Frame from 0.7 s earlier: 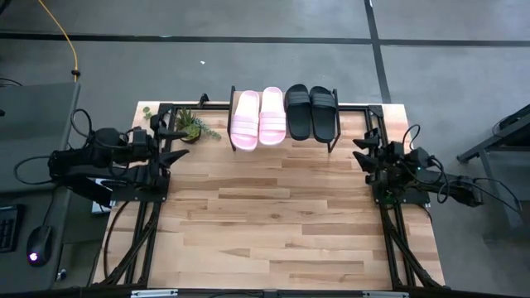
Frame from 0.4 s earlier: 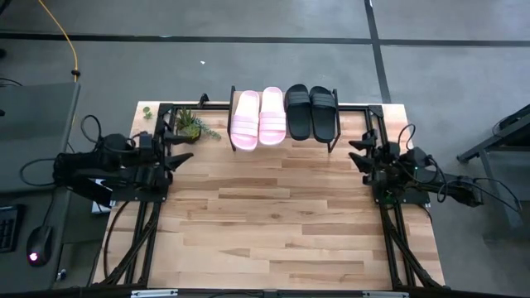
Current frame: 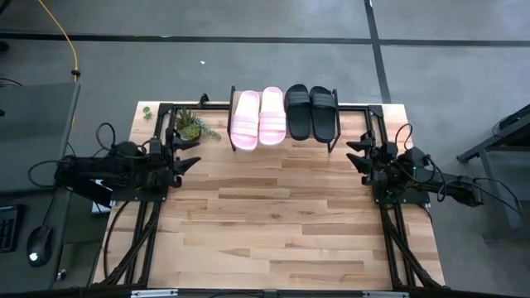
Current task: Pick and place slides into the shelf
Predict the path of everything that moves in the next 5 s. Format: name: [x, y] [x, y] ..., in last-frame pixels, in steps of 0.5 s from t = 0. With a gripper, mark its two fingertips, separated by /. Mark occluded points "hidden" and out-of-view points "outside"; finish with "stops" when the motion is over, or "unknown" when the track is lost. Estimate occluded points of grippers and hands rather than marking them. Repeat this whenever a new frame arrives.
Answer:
robot's left gripper: [200, 144]/[201, 157] [206, 150]/[206, 163] [208, 153]/[208, 165] [209, 154]/[210, 166] [211, 157]/[212, 169] stops
robot's right gripper: [346, 153]/[346, 143] [344, 154]/[343, 145] [341, 156]/[341, 146] [340, 157]/[340, 147] [337, 158]/[337, 149] [332, 164]/[333, 155] stops

